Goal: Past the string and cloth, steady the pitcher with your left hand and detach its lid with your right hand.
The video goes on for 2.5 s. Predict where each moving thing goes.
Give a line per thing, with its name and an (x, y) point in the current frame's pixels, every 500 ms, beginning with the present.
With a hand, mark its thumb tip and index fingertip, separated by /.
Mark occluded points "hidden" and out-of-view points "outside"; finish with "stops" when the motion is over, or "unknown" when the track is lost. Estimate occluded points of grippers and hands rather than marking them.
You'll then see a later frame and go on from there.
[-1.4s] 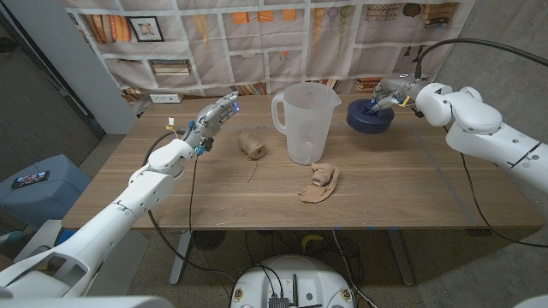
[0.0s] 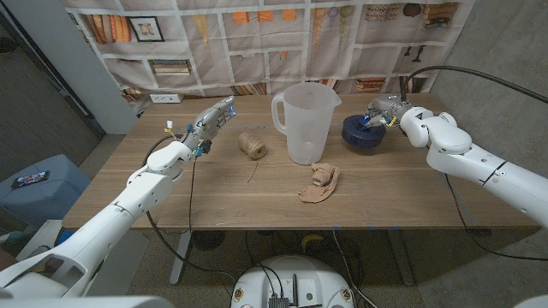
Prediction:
dark blue pitcher lid: (364, 131) (361, 135) (357, 140) stops
right hand: (365, 126)/(363, 121) (364, 128)/(360, 121) (359, 130)/(359, 115) (355, 126)/(359, 110) (355, 116)/(361, 104) (355, 110)/(364, 101)

